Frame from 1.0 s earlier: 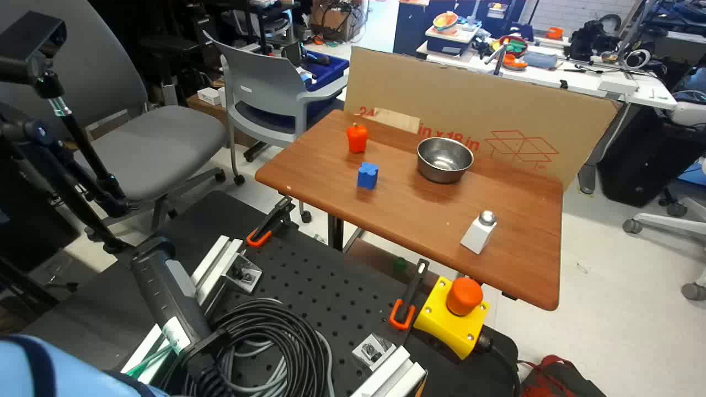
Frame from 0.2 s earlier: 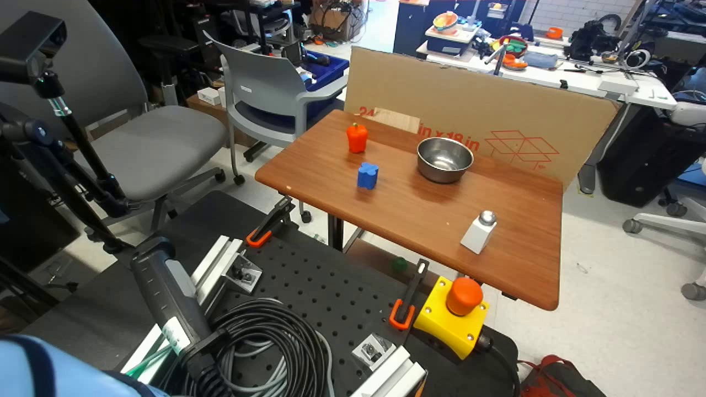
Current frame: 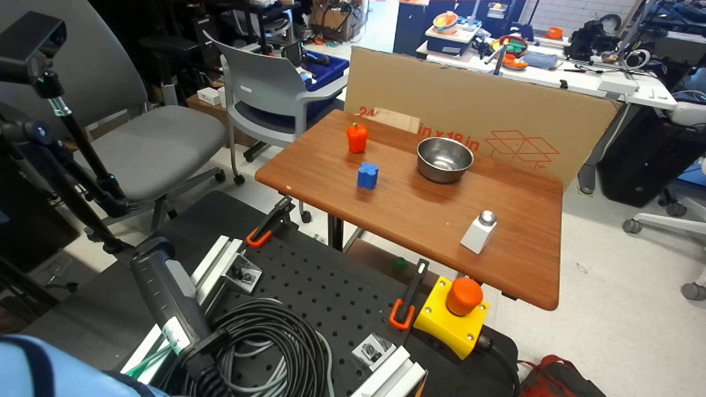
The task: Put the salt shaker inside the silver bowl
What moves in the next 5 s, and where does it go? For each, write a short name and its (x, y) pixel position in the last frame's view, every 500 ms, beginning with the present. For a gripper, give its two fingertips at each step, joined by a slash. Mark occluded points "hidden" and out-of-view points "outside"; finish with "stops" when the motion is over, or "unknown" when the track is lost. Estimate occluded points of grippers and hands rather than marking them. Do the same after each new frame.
white salt shaker with silver cap: (479, 233) (479, 233) (479, 233) (479, 233) (479, 233) (479, 233) (479, 233) (479, 230) (485, 178) (467, 109) (458, 119)
gripper: outside (448, 14)/(369, 21) (491, 108)/(424, 97) (498, 160)/(439, 144) (515, 194)/(456, 173) (513, 219)/(458, 197) (508, 229)/(463, 211) (495, 229)/(476, 221) (502, 172)/(483, 165) (482, 104)/(465, 98) (472, 117)/(457, 111)

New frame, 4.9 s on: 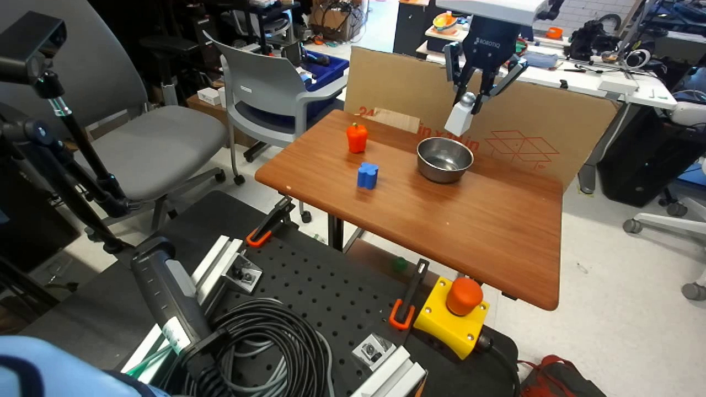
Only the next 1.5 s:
white salt shaker with silver cap: (460, 116) (448, 137) (444, 149) (439, 153)
gripper: (474, 114)/(458, 108) (460, 135)/(446, 130) (456, 148)/(443, 142) (453, 146)/(431, 138)

